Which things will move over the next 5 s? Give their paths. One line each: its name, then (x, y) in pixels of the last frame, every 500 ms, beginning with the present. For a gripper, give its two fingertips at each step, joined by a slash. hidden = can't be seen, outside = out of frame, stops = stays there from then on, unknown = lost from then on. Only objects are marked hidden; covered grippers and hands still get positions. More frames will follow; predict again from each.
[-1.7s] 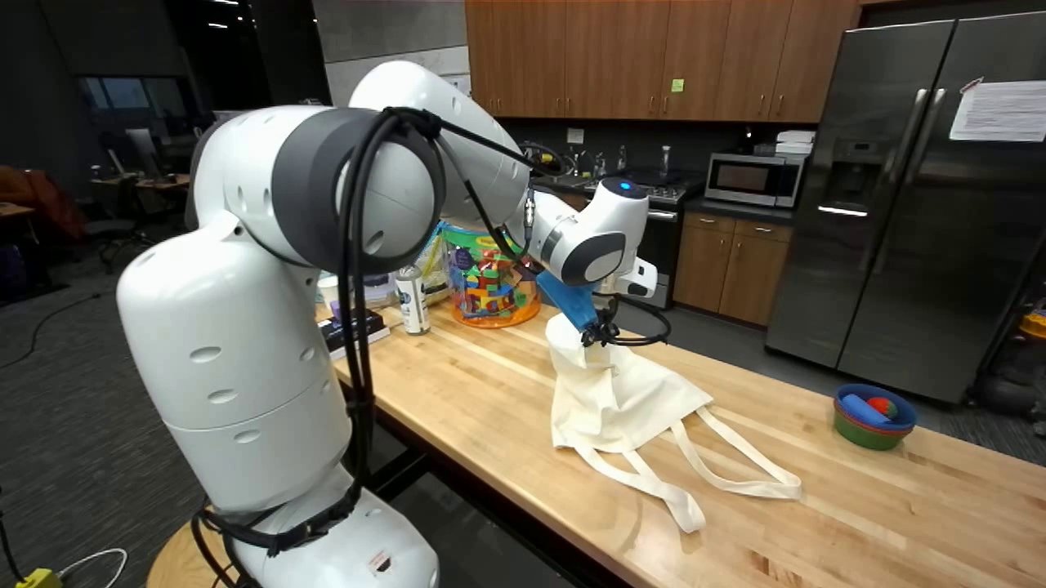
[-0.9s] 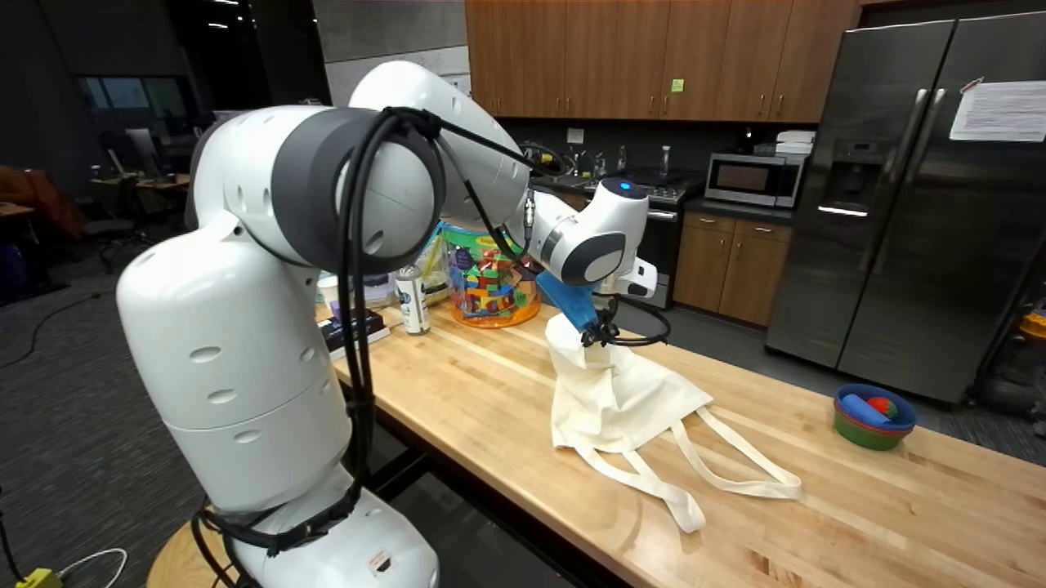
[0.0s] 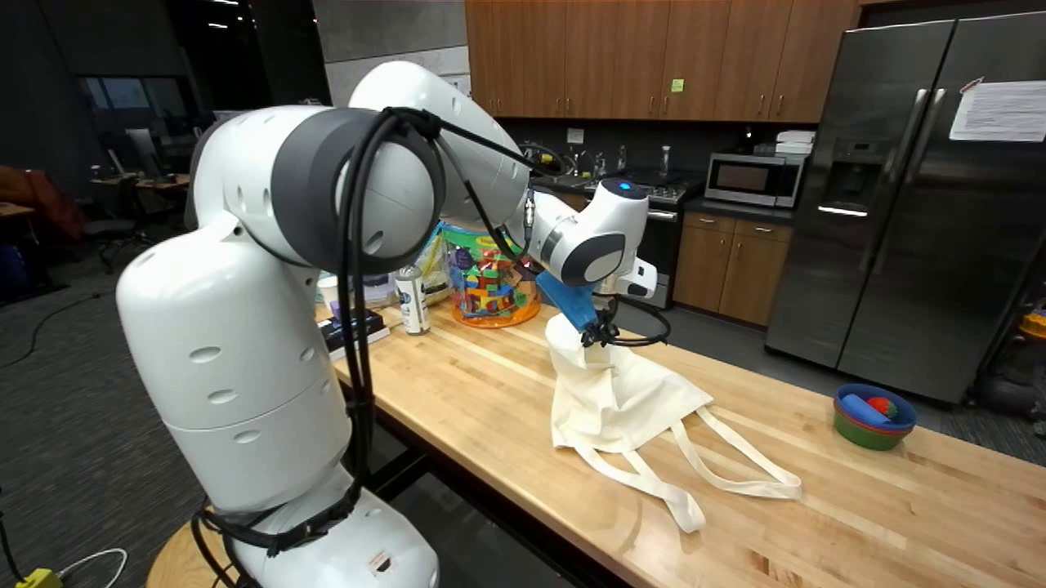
cream canvas tote bag: (629, 407) (629, 407) (629, 407) (629, 407) (629, 407) (629, 407) (629, 407) (629, 407) (626, 403) (623, 407) (650, 413)
gripper: (587, 345)/(585, 343) (587, 345)/(585, 343) (587, 345)/(585, 343) (587, 345)/(585, 343) (587, 345)/(585, 343) (587, 345)/(585, 343) (587, 345)/(585, 344) (586, 345)/(585, 344) (549, 339)/(547, 337) (544, 365)/(542, 364) (590, 403)/(589, 402)

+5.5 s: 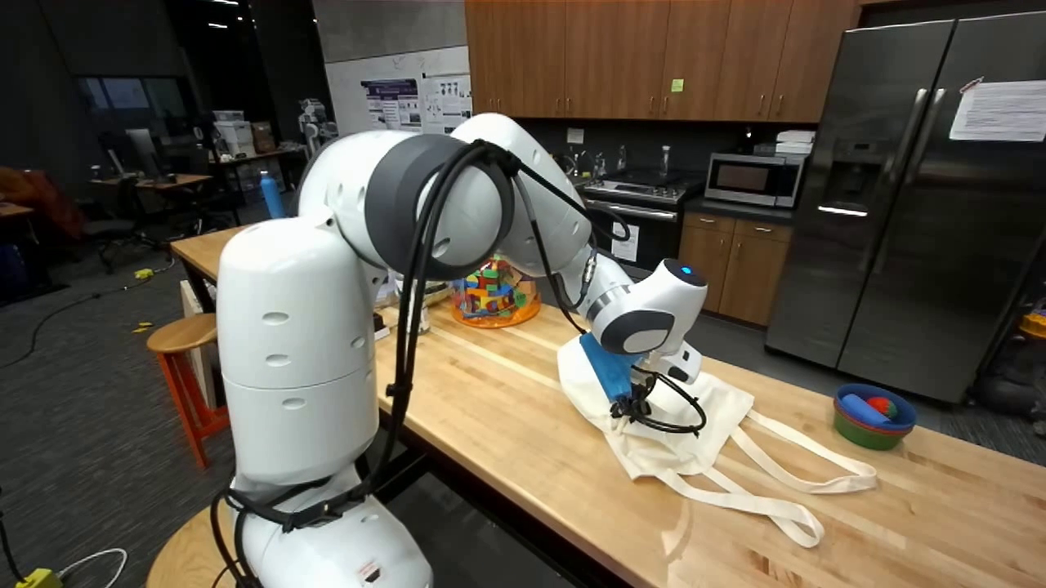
cream canvas tote bag: (672, 421) (681, 425) (684, 426) (642, 408) (599, 392) (583, 382) (603, 380) (632, 387) (668, 407) (702, 434) (683, 440)
gripper: (615, 415)/(614, 414) (638, 425)/(637, 423) (610, 400)/(609, 398) (560, 357)/(559, 356) (512, 339)/(511, 338) (509, 335)/(507, 333) (546, 331)/(545, 330) (582, 339)/(580, 338) (615, 364)/(614, 362) (633, 394)/(632, 392) (599, 404)/(598, 402)

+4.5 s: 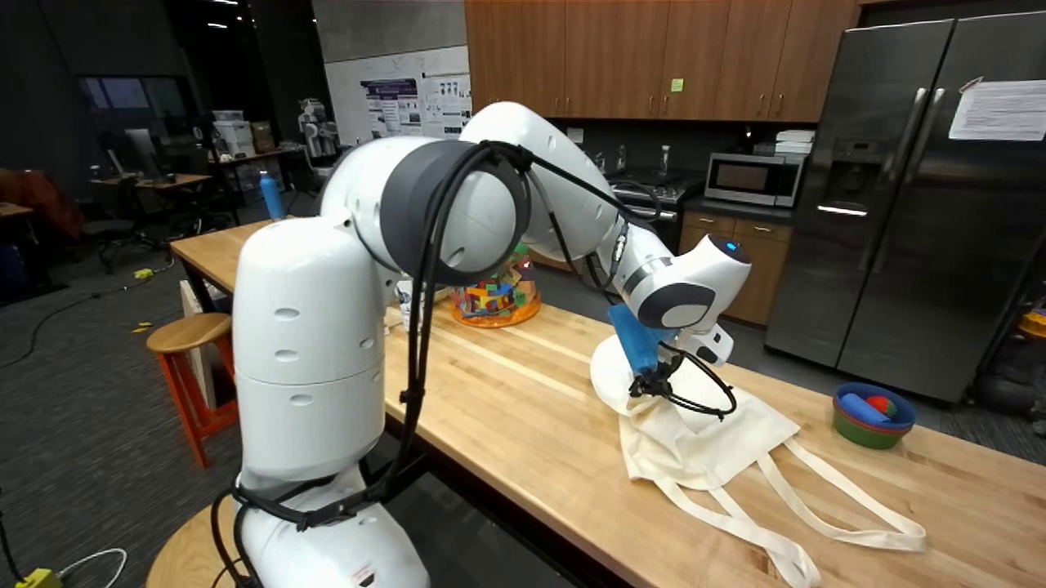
cream canvas tote bag: (704, 436) (681, 440) (639, 426) (599, 414) (586, 395) (604, 388) (636, 396) (671, 416) (704, 443) (674, 449) (624, 435)
gripper: (633, 396)/(632, 394) (595, 403)/(595, 402) (543, 392)/(542, 391) (513, 372)/(512, 371) (519, 347)/(518, 346) (552, 333)/(551, 332) (592, 335)/(591, 334) (631, 356)/(630, 355) (648, 386)/(647, 384) (603, 398)/(602, 396) (547, 388)/(546, 387)

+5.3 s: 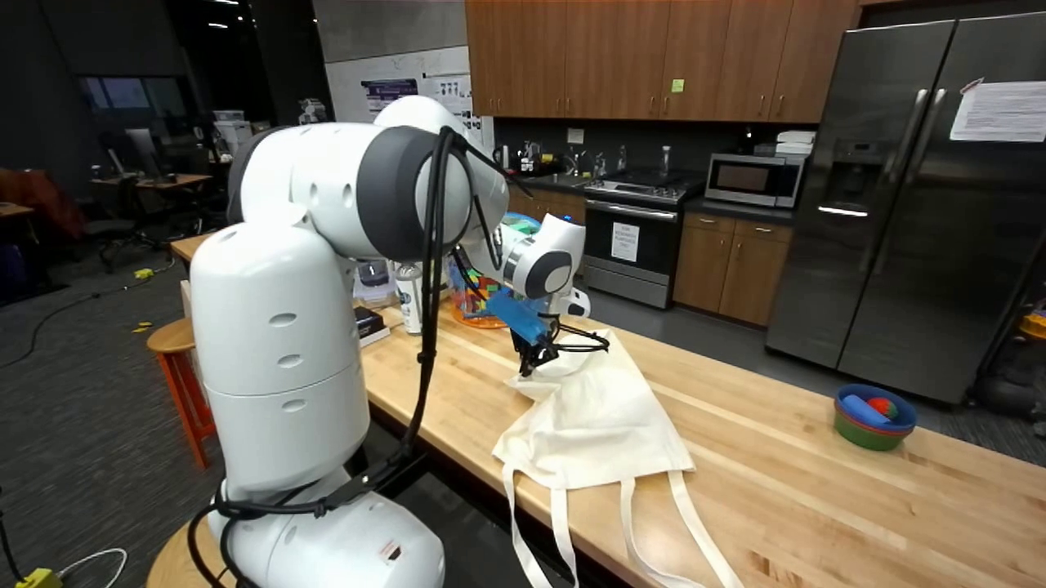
cream canvas tote bag: (593, 423) (564, 408) (577, 403) (603, 420) (632, 451) (640, 476) (605, 467) (555, 441) (527, 415) (535, 404) (564, 416)
gripper: (525, 375)/(524, 374) (510, 345)/(509, 344) (541, 337)/(539, 336) (577, 348)/(576, 347) (609, 378)/(608, 376) (609, 401)/(608, 399) (568, 386)/(567, 384) (519, 368)/(518, 366) (505, 347)/(503, 345) (541, 335)/(540, 333) (597, 355)/(597, 353)

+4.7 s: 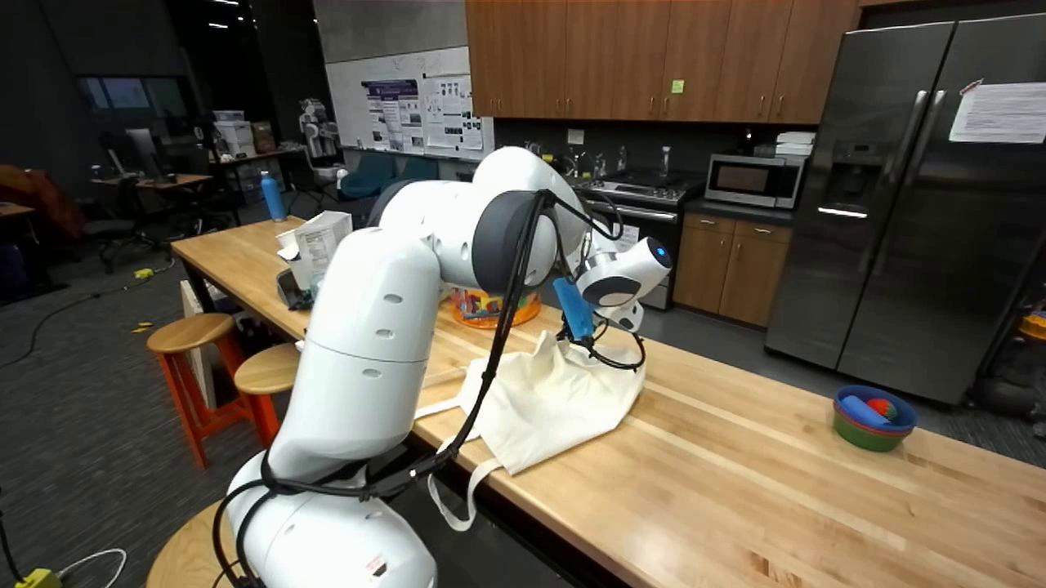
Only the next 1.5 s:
cream canvas tote bag: (543, 403) (575, 422) (580, 440) (571, 442)
gripper: (559, 339)/(558, 337) (614, 368)/(614, 367) (639, 401)/(639, 399) (614, 383)/(614, 381)

